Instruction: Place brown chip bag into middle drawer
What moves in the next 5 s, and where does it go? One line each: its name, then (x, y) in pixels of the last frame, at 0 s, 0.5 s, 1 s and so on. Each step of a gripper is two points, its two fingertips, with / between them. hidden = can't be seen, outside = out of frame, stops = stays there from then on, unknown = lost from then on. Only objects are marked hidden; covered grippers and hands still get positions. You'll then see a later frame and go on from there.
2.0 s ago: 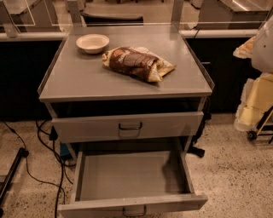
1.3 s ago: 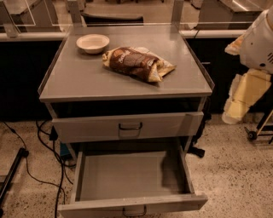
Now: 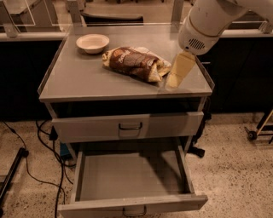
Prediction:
robot gripper: (171, 87)/(182, 34) (167, 86)/(179, 35) (157, 84)/(172, 37) (146, 80)/(162, 39) (140, 79)/(156, 41) (137, 79)/(153, 43) (133, 80)/(149, 45) (135, 81)/(149, 49) (139, 77)/(148, 54) (141, 71)/(147, 59) (144, 68)/(148, 60)

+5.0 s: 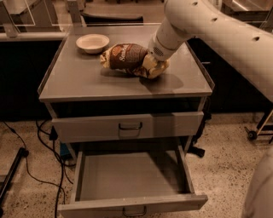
brown chip bag: (134, 60) (139, 63) (142, 64) (144, 66) (147, 78) (150, 93) (152, 109) (152, 127) (152, 129) (149, 144) (146, 154)
robot gripper: (144, 68)/(148, 60) (151, 67)/(155, 59) (156, 68)/(159, 60) (159, 70)/(163, 62) (163, 81)/(166, 72) (166, 97)/(169, 87) (170, 112)/(173, 102) (168, 129)/(171, 119) (168, 131)/(171, 120) (166, 145)/(168, 136) (163, 155)/(165, 147)

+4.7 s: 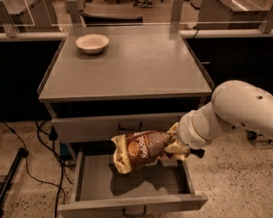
brown chip bag: (148, 149) (145, 157) (141, 165) (137, 169) (134, 172) (134, 171) (134, 169) (131, 168) (129, 166) (127, 165) (127, 165)
robot gripper: (165, 150)/(168, 141) (161, 158)/(164, 150) (158, 166)/(160, 159) (154, 169)/(156, 162) (150, 172)/(151, 164) (150, 171)/(152, 164) (148, 169)/(150, 162) (145, 168)/(147, 161) (142, 167)/(144, 160) (141, 166)/(142, 159) (140, 167)/(142, 157)

